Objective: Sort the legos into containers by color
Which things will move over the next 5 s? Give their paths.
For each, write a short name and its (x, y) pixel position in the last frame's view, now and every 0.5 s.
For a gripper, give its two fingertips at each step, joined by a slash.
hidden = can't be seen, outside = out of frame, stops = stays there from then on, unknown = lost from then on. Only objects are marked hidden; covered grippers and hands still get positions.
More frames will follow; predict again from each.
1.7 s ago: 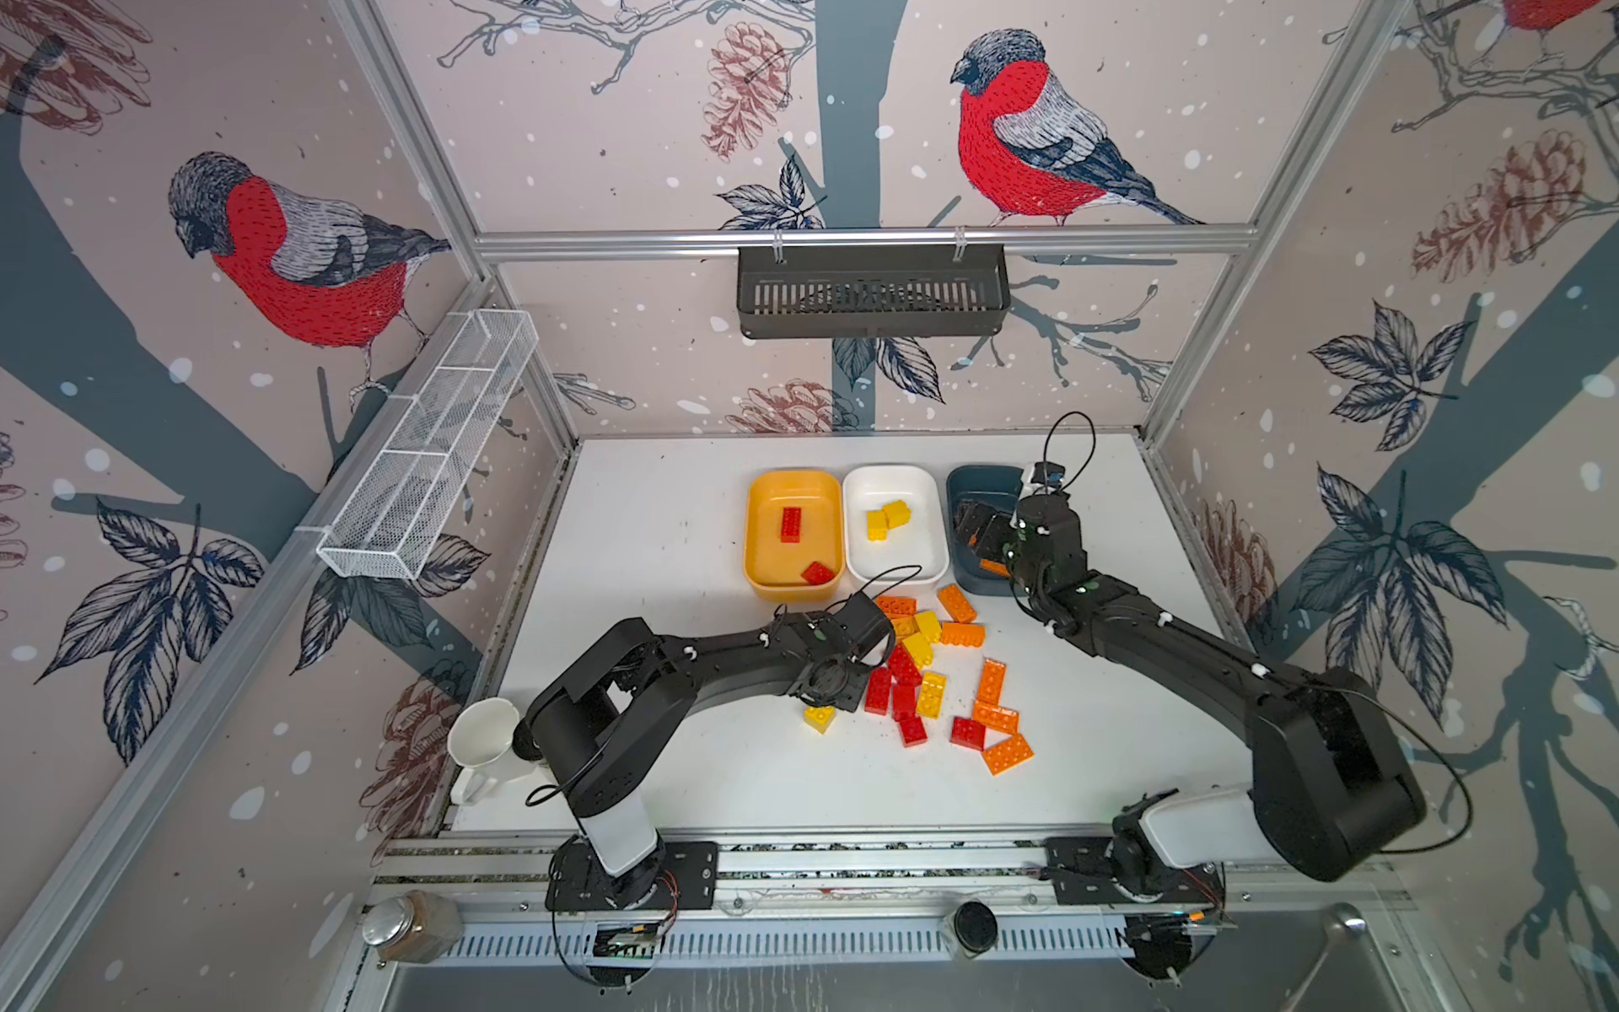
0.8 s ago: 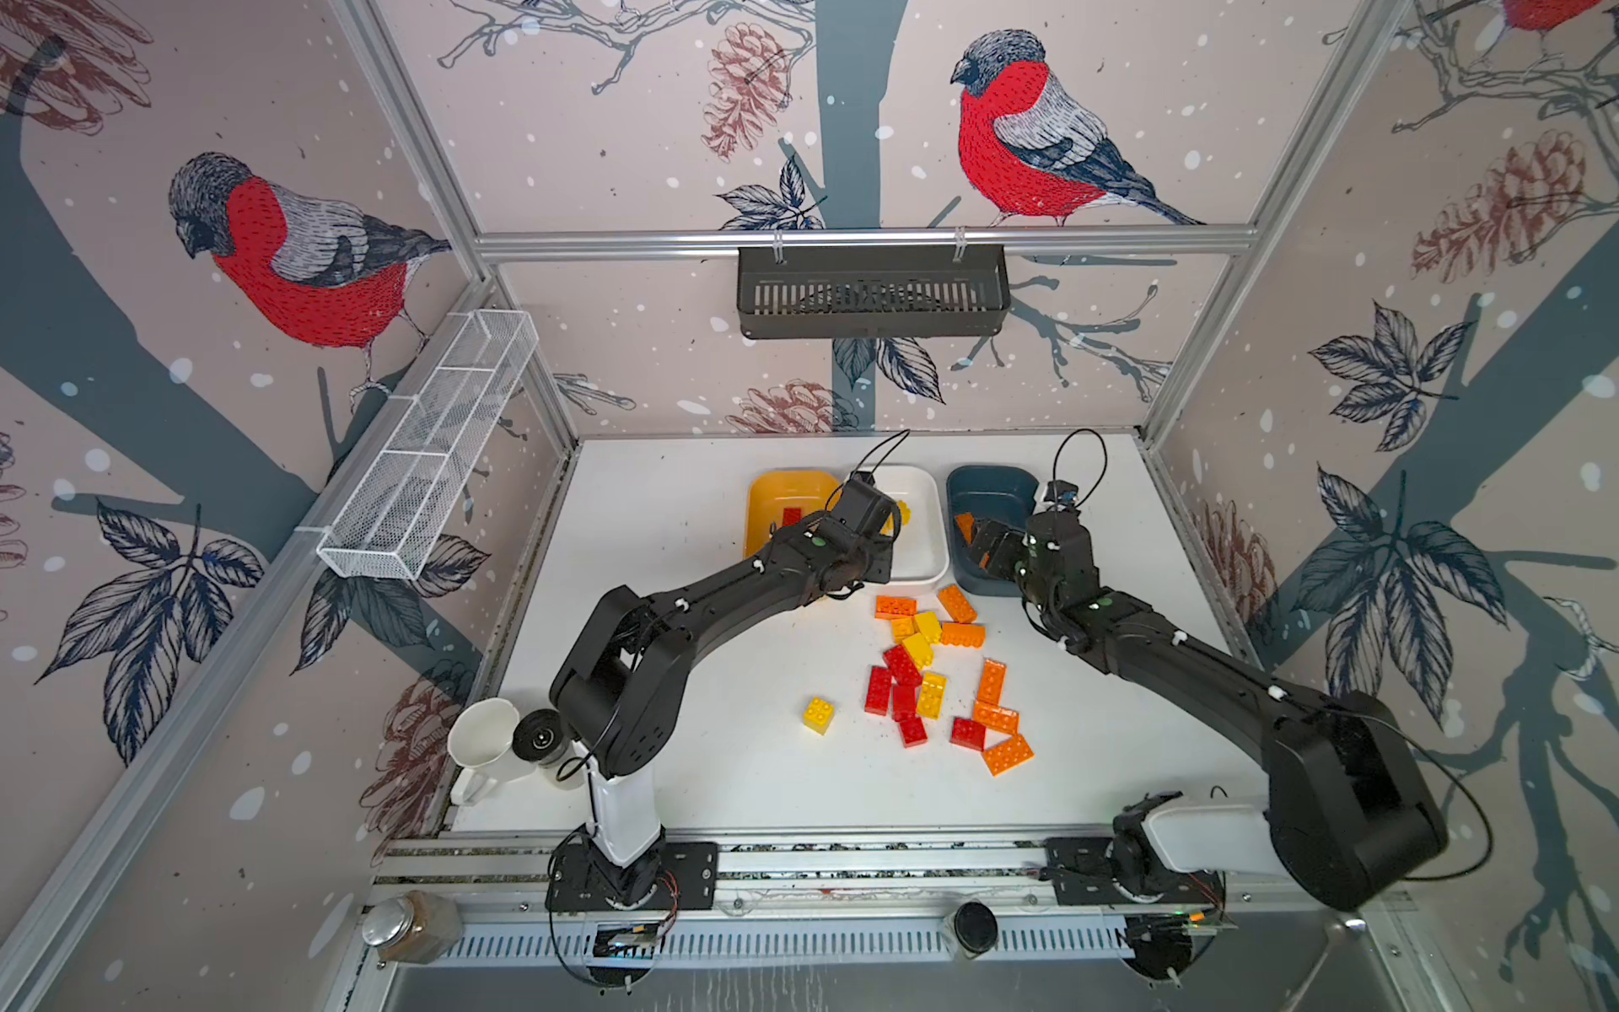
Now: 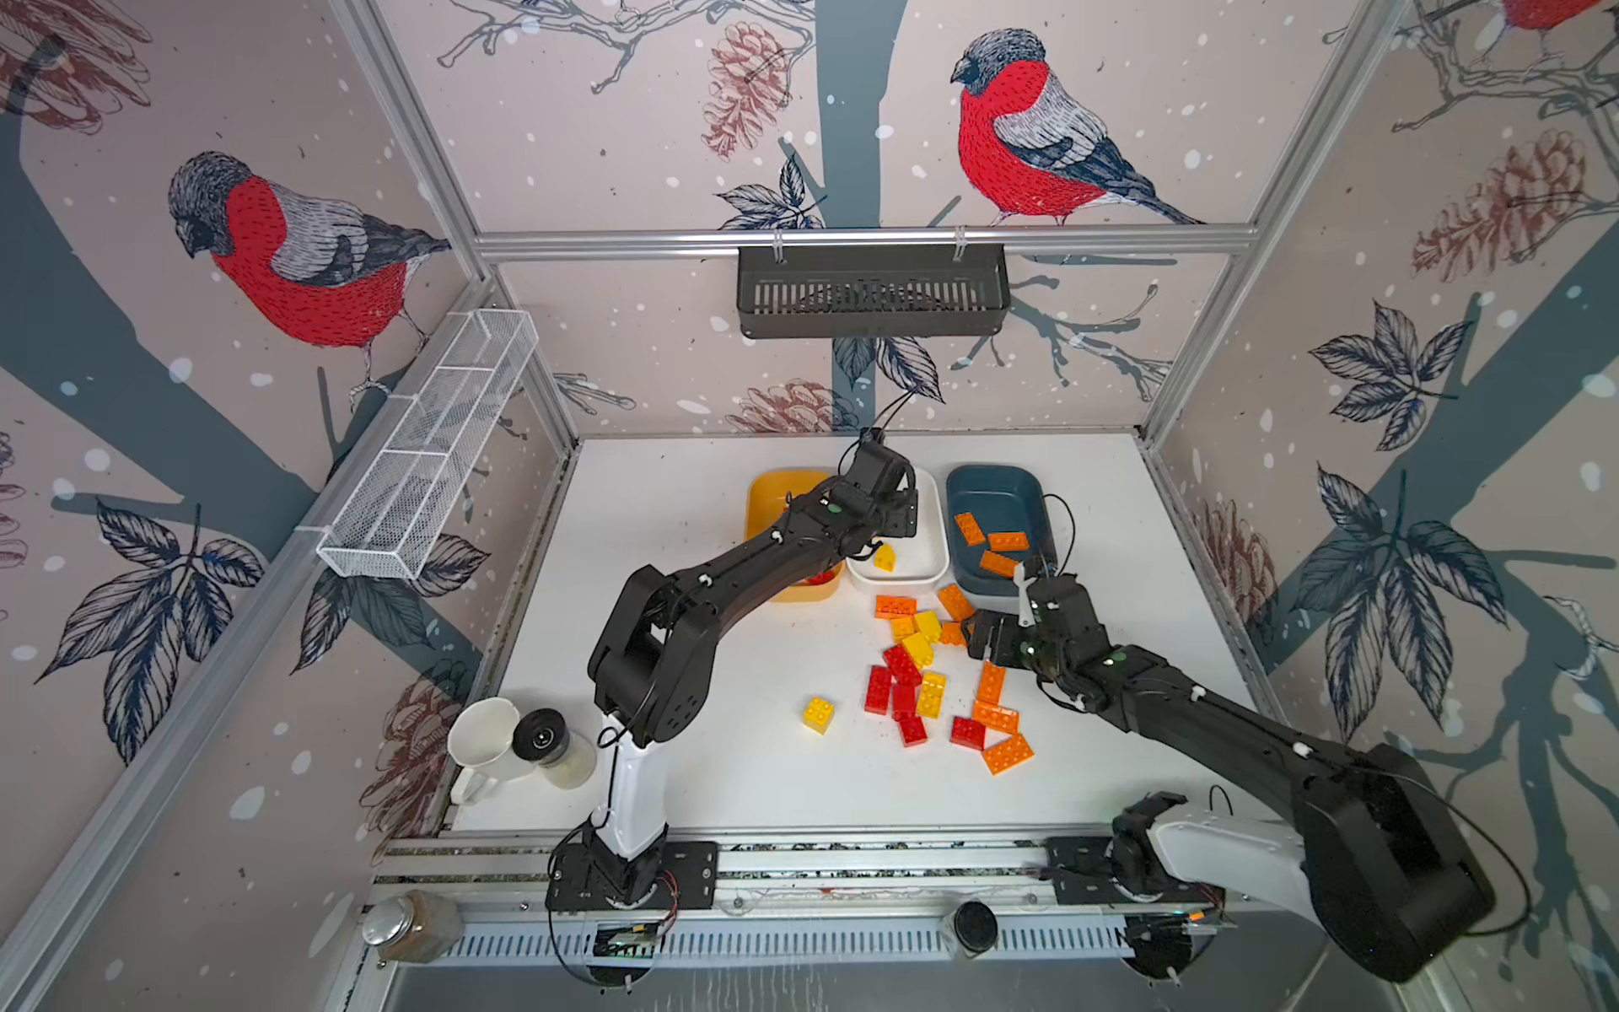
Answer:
orange brick: (961, 632) hidden hidden hidden hidden hidden hidden hidden (978, 534) (976, 534) hidden
robot's left gripper: (858, 501)/(908, 504) (835, 514)/(893, 518) (832, 517)/(890, 520) (831, 518)/(890, 521) (850, 556)/(908, 564) (860, 595)/(917, 602) (867, 601)/(924, 606) (874, 603)/(921, 609) (882, 609)/(916, 614) (880, 597)/(920, 601) (965, 536)/(1003, 545)
robot's right gripper: (963, 625)/(1018, 633) (941, 626)/(994, 632) (941, 631)/(991, 637) (954, 640)/(993, 642) (987, 583)/(1026, 586) (986, 528)/(1028, 535) (979, 523)/(1038, 532) (985, 524)/(1044, 534) (987, 527)/(1046, 537) (1007, 537)/(1066, 555) (1056, 556)/(1110, 587)

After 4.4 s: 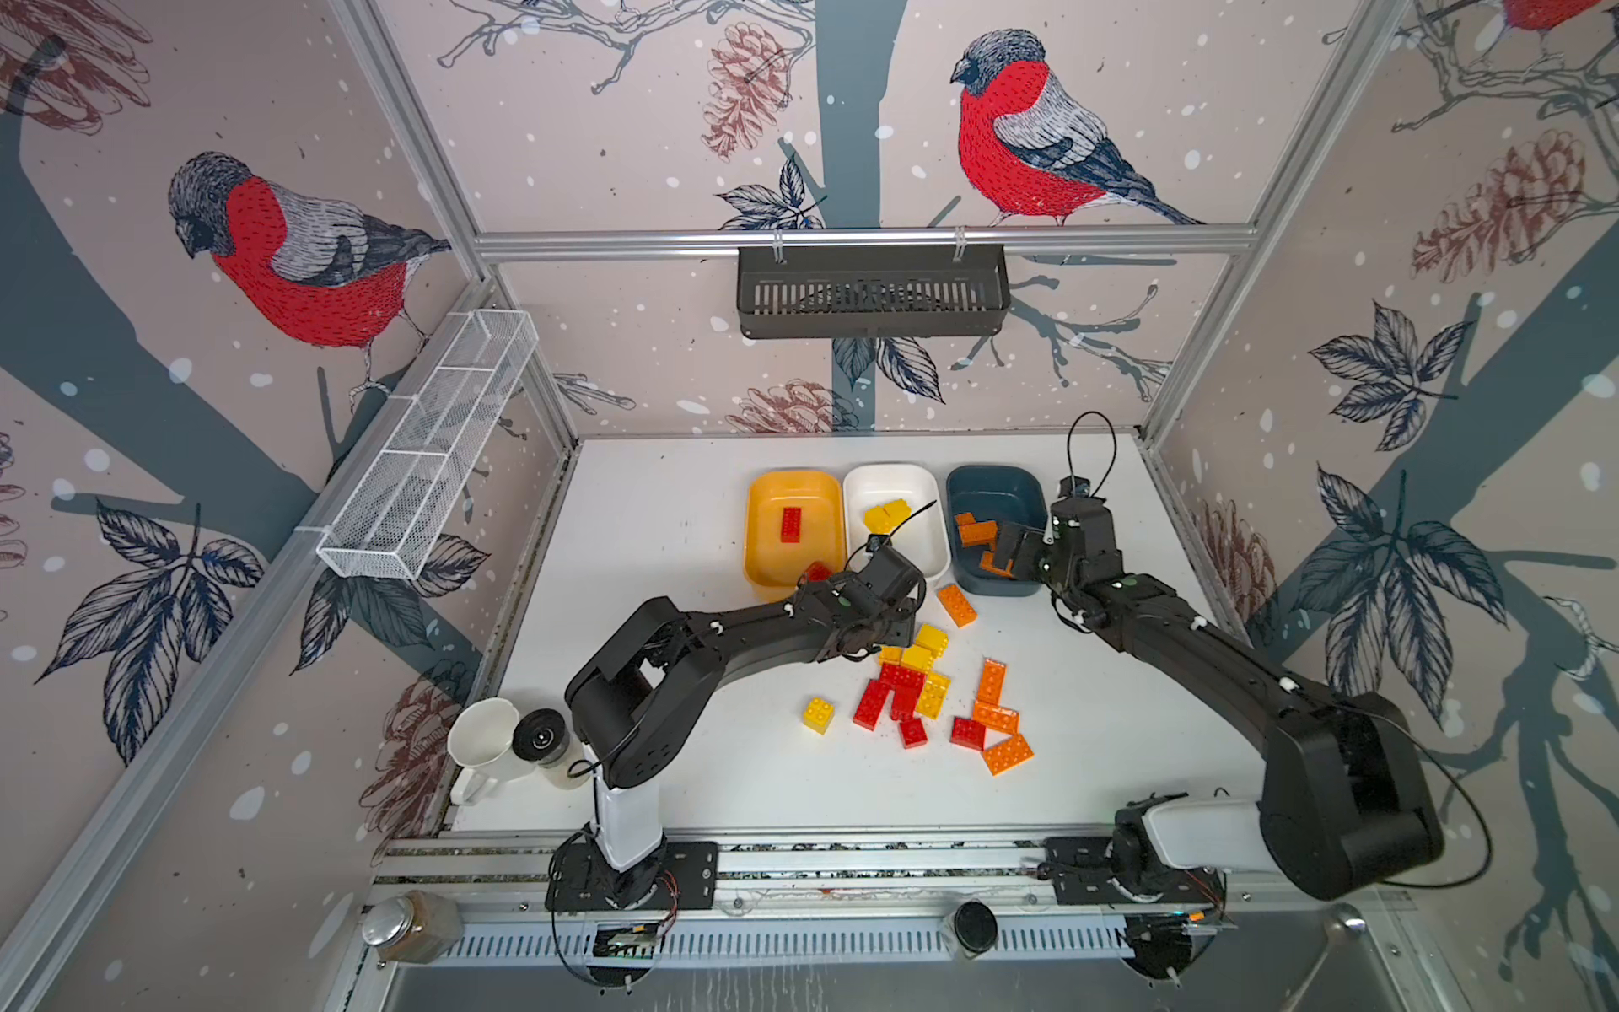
yellow brick: (931, 638) (931, 638) (931, 638) hidden hidden hidden hidden hidden hidden (921, 530) (920, 539)
robot's left gripper: (869, 612)/(907, 617) (949, 548)/(987, 555) (967, 527)/(1018, 542) (926, 605)/(976, 628) (915, 620)/(958, 643) (919, 631)/(947, 646) (919, 623)/(944, 636) (888, 539)/(914, 545) (877, 492)/(902, 495) (883, 492)/(929, 502) (865, 605)/(910, 626)
robot's right gripper: (998, 534)/(1057, 548) (1049, 552)/(1104, 581) (1050, 556)/(1103, 585) (1033, 552)/(1086, 576) (1033, 548)/(1086, 573) (1033, 548)/(1087, 573) (1022, 546)/(1078, 567) (975, 556)/(1033, 560) (950, 571)/(1011, 563) stops

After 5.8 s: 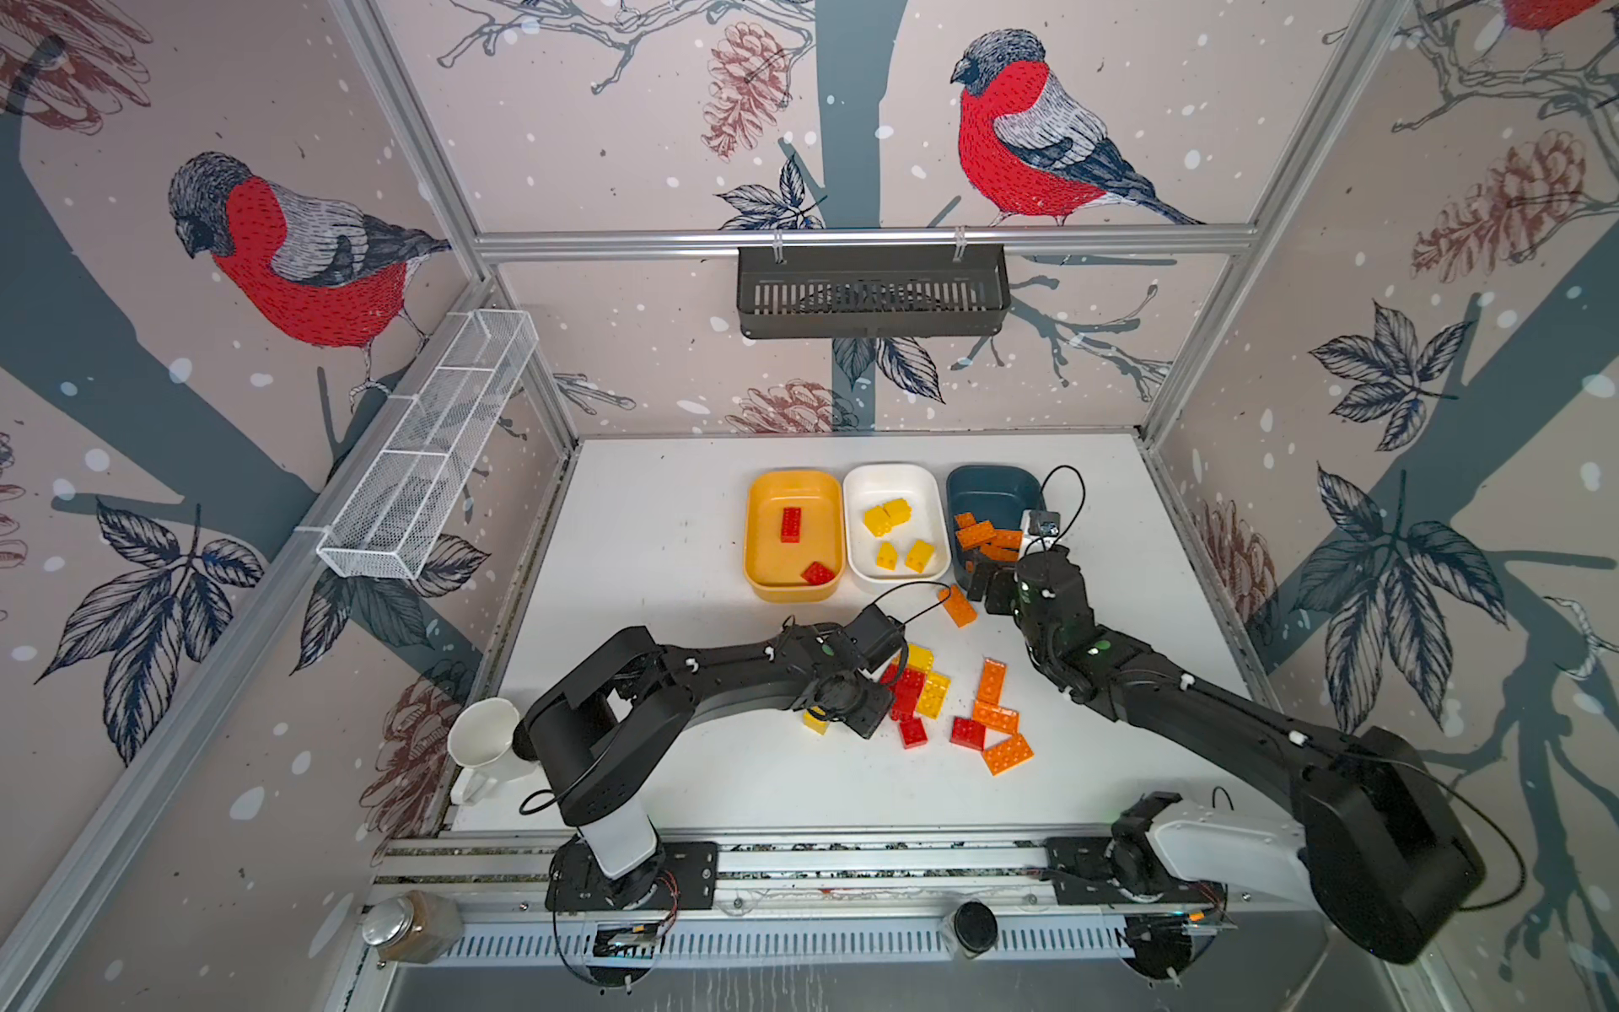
robot's left gripper: (851, 695)/(881, 718) (856, 689)/(875, 705) (810, 580)/(831, 586) (771, 495)/(802, 494) (746, 521)/(801, 515) (734, 559)/(792, 548) (733, 576)/(790, 564) (735, 578)/(792, 565) (738, 577)/(794, 563) (748, 583)/(802, 569) (746, 587)/(801, 570)
robot's right gripper: (975, 554)/(1039, 559) (979, 552)/(1043, 558) (952, 558)/(1013, 554) (894, 628)/(942, 586) (882, 721)/(900, 659) (899, 712)/(921, 647) (909, 671)/(935, 624) (910, 668)/(927, 636) (914, 647)/(924, 630) (900, 529)/(916, 518) (874, 521)/(913, 498)

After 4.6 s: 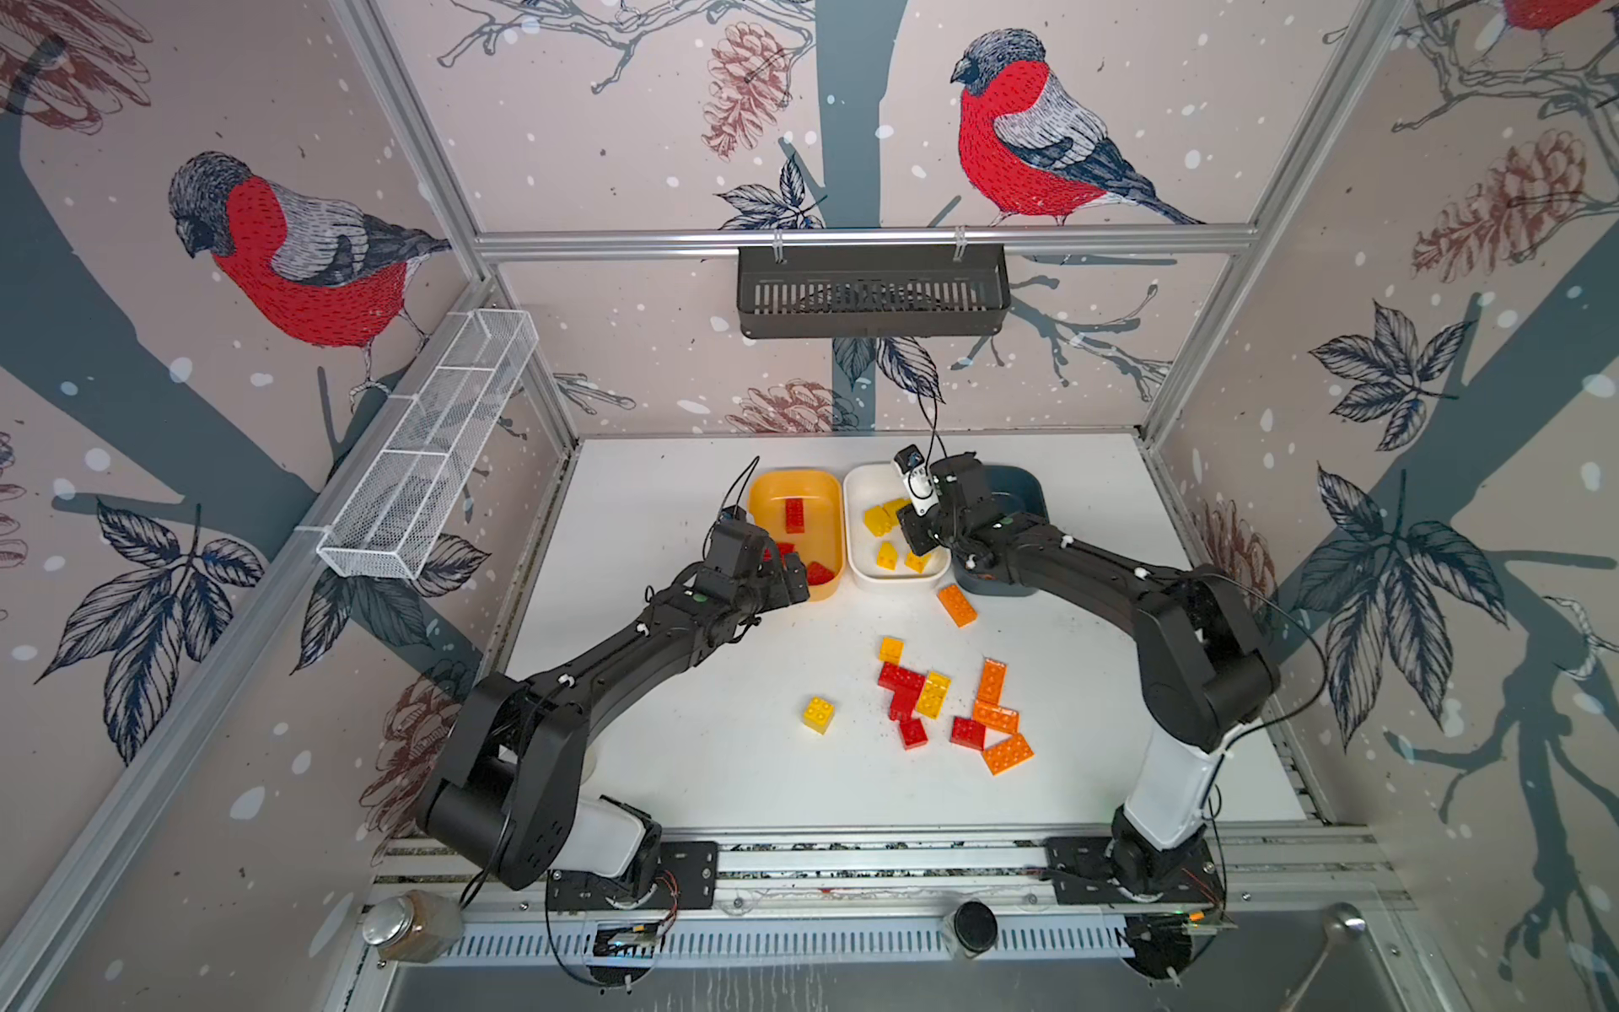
long red brick: (794, 516) (794, 516) (794, 516) (794, 516) (794, 516) (794, 520) (793, 525) (784, 545) stops
long red brick: (774, 552) (774, 552) hidden hidden hidden hidden hidden hidden hidden (782, 600) hidden
orange brick: (956, 605) (956, 605) (956, 605) (956, 605) (955, 605) (956, 603) (961, 599) (994, 558) hidden hidden (989, 509)
robot's left gripper: (748, 584)/(803, 570) (746, 587)/(801, 570) (774, 586)/(827, 573) (795, 579)/(847, 570) (793, 579)/(846, 570) (800, 581)/(854, 574) (808, 584)/(863, 581) (856, 596)/(908, 609) (852, 599)/(908, 617) (862, 650)/(913, 673) (813, 645)/(864, 657)
robot's right gripper: (896, 515)/(913, 505) (881, 525)/(925, 501) (947, 559)/(1008, 555) (956, 619)/(1013, 623) (940, 623)/(982, 615) (945, 623)/(966, 619) (951, 646)/(970, 642) (989, 577)/(1008, 576) (1007, 516)/(1026, 518) (967, 512)/(1015, 513) (894, 622)/(933, 594)

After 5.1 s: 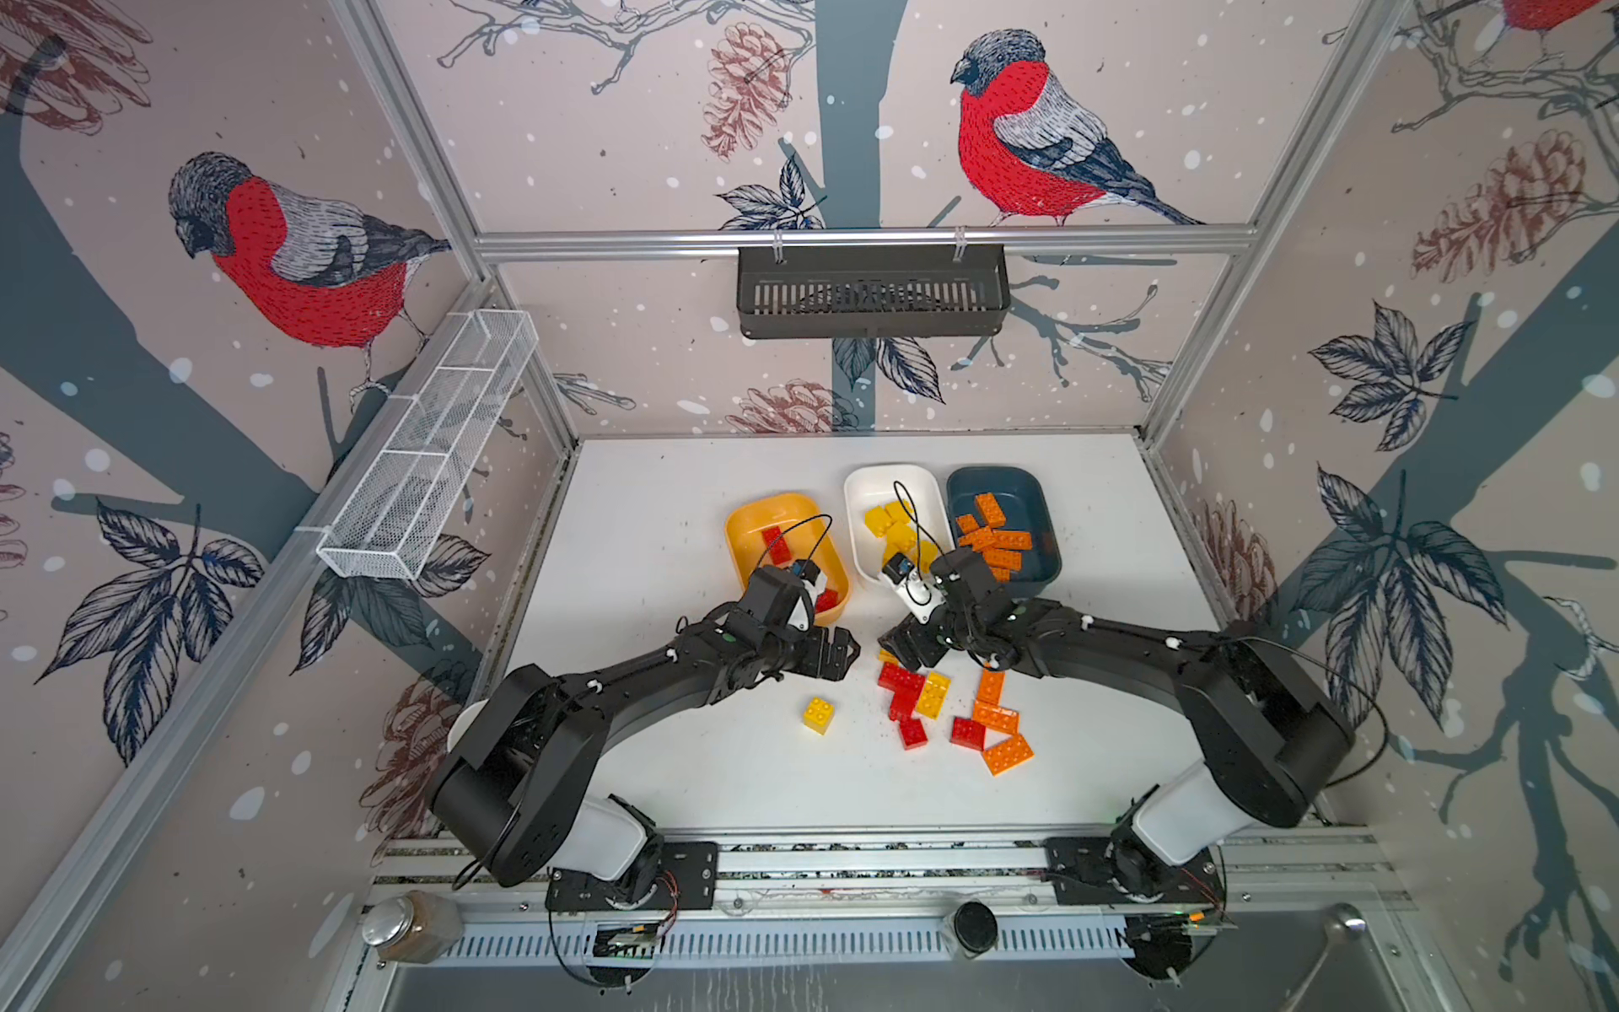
long red brick: (777, 544) (775, 540) (774, 536) (774, 536) (779, 533) (801, 521) (807, 519) hidden (807, 519) stops
yellow brick: (890, 650) hidden hidden hidden hidden (875, 548) stops
robot's left gripper: (806, 640)/(858, 651) (784, 629)/(834, 629) (766, 613)/(808, 609) (704, 579)/(744, 551) (739, 557)/(774, 530) (761, 526)/(793, 503) (749, 521)/(795, 505) (842, 588)/(896, 603) (894, 626)/(932, 644) (908, 645)/(938, 664) (907, 643)/(926, 655)
robot's right gripper: (881, 640)/(915, 606) (868, 661)/(885, 626) (876, 656)/(885, 638) (880, 593)/(891, 578) (867, 515)/(886, 506) (866, 519)/(915, 501) (964, 571)/(1022, 578) (1043, 609)/(1095, 640) (1037, 608)/(1091, 632) (1037, 611)/(1092, 635) (1021, 612)/(1074, 628)

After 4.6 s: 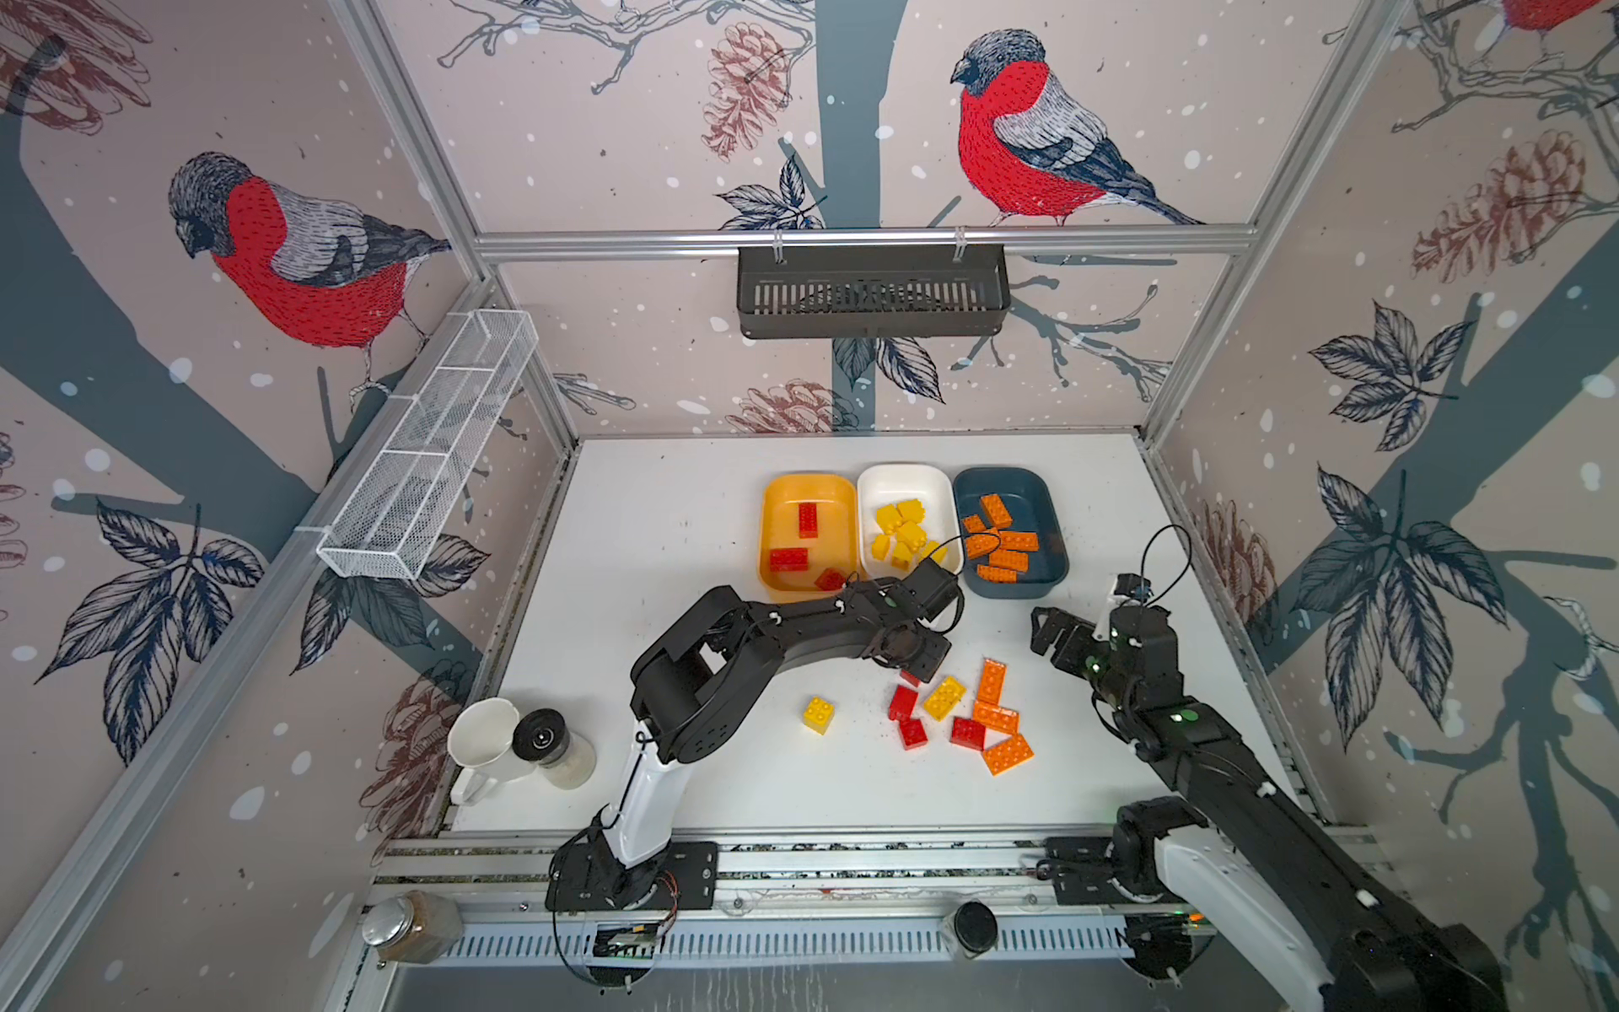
long red brick: (921, 663) hidden hidden hidden hidden hidden (789, 554) stops
orange brick: (992, 681) (992, 681) hidden hidden hidden hidden hidden (989, 536) stops
robot's left gripper: (909, 645)/(938, 664) (904, 640)/(922, 652) (826, 545)/(847, 549) (784, 520)/(807, 520) (772, 523)/(822, 523) (815, 527)/(875, 542) (857, 566)/(912, 594) (844, 571)/(900, 599) stops
robot's right gripper: (1035, 612)/(1090, 635) (1011, 613)/(1064, 626) (964, 648)/(1019, 646) (958, 675)/(1018, 673) (978, 679)/(1015, 682) (984, 641)/(1004, 641) (1001, 531)/(1028, 535) (990, 641)/(1053, 648) (971, 697)/(1032, 708) (966, 703)/(1026, 707) (973, 713)/(1020, 716)

